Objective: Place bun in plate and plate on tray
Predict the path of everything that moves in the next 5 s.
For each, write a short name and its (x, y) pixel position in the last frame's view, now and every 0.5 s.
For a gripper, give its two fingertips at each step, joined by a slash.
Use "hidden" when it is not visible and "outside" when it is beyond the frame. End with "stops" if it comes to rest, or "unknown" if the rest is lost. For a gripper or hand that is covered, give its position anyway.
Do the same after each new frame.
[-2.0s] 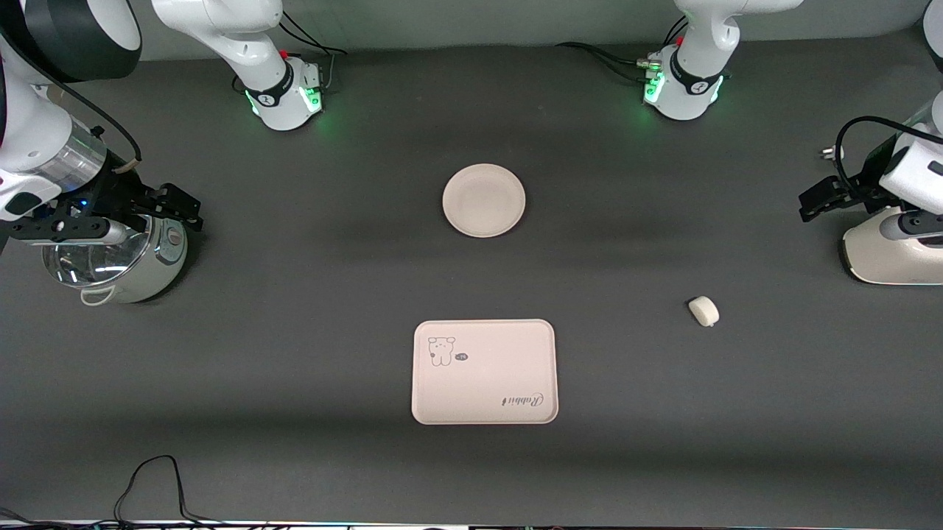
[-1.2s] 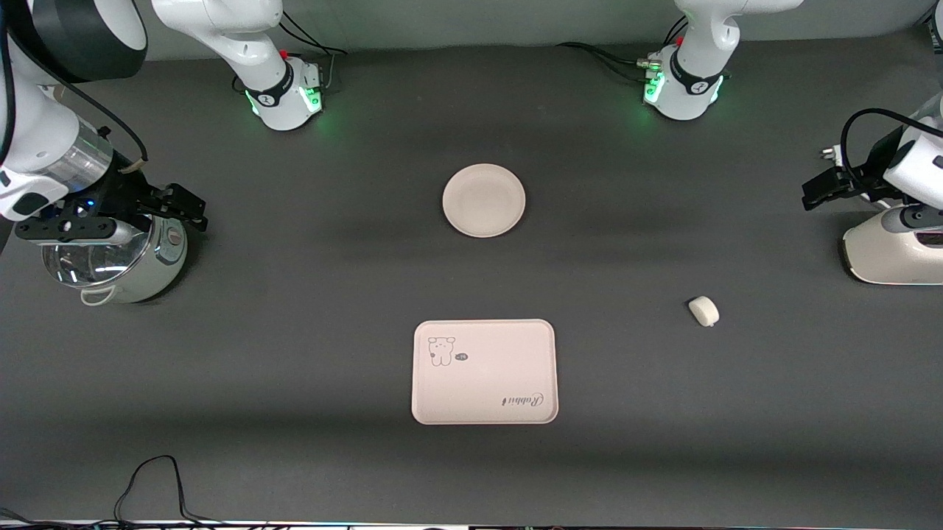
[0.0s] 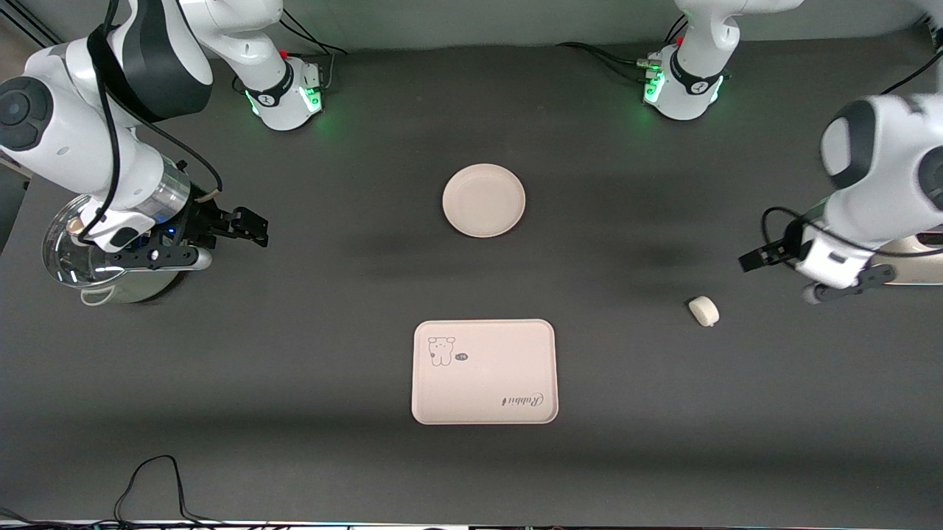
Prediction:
white bun: (704, 311) (704, 311) (704, 311) (704, 311) (706, 309) (721, 292) (753, 227) (707, 174) (548, 168) (479, 175) hidden
robot's left gripper: (748, 264)/(793, 250) (690, 307)/(725, 289) (697, 317)/(730, 298) (696, 319)/(728, 301) (705, 316)/(713, 311) (719, 302)/(726, 298) (772, 226)/(781, 222) (717, 180)/(727, 176) (537, 170)/(544, 165) (476, 184)/(484, 179) (477, 188)/(486, 183)
robot's right gripper: (216, 244)/(264, 242) (237, 241)/(284, 239) (252, 246)/(296, 244) (288, 236)/(331, 230) (336, 233)/(377, 226) (359, 231)/(398, 223) (367, 230)/(406, 222) (369, 232)/(407, 225) (370, 234)/(408, 227) (374, 242)/(411, 235) (380, 241)/(416, 235)

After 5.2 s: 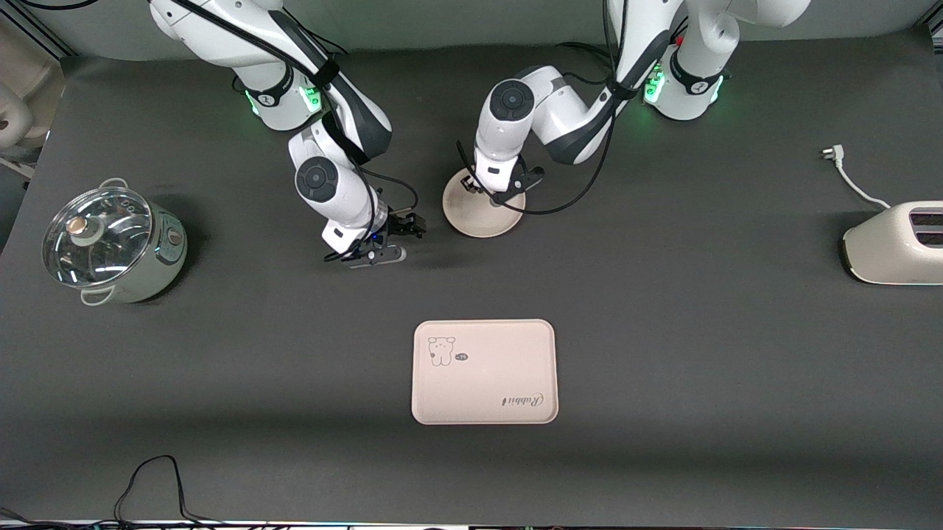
white bun: hidden hidden (489, 194) (489, 194) (488, 194) (488, 197) (495, 201) (512, 216) (525, 248) (501, 344) (499, 358)
round white plate: (483, 200) (483, 200) (483, 200) (483, 200) (483, 200) (483, 202) (490, 206) (505, 223) (515, 256) (491, 352) (489, 365)
robot's left gripper: (478, 189)/(488, 182) (471, 196)/(500, 176) (538, 232)/(571, 205) (704, 263)/(749, 238) (804, 258)/(859, 244) (811, 242)/(871, 232) (825, 241)/(886, 233) (826, 243)/(888, 235) (840, 240)/(902, 231) (836, 234)/(897, 225) (812, 209)/(873, 201)
robot's right gripper: (382, 240)/(418, 235) (389, 237)/(425, 231) (403, 227)/(439, 220) (420, 209)/(454, 202) (433, 207)/(452, 203) (443, 206)/(446, 205) (447, 211)/(449, 211) (469, 211)/(471, 211) (462, 259)/(464, 259) (440, 349)/(442, 349) (443, 373)/(445, 374)

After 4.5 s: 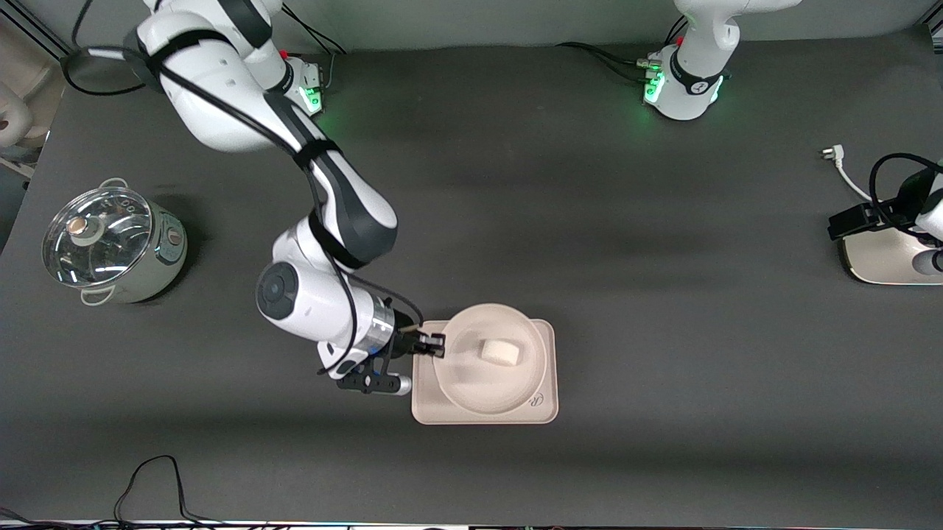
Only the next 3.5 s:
white bun: (500, 352) (499, 359) (498, 365) stops
round white plate: (489, 359) (489, 365) (488, 372) stops
robot's left gripper: (834, 233)/(896, 224) (811, 207)/(873, 200) (818, 204)/(880, 196) (821, 204)/(884, 196) (822, 205)/(885, 197) (828, 205)/(890, 196) stops
robot's right gripper: (440, 353)/(442, 353) (443, 373)/(445, 373) (443, 370)/(450, 370) (420, 373)/(455, 373) (309, 331)/(355, 327) (174, 254)/(225, 255) (140, 216)/(193, 220) (153, 215)/(205, 218)

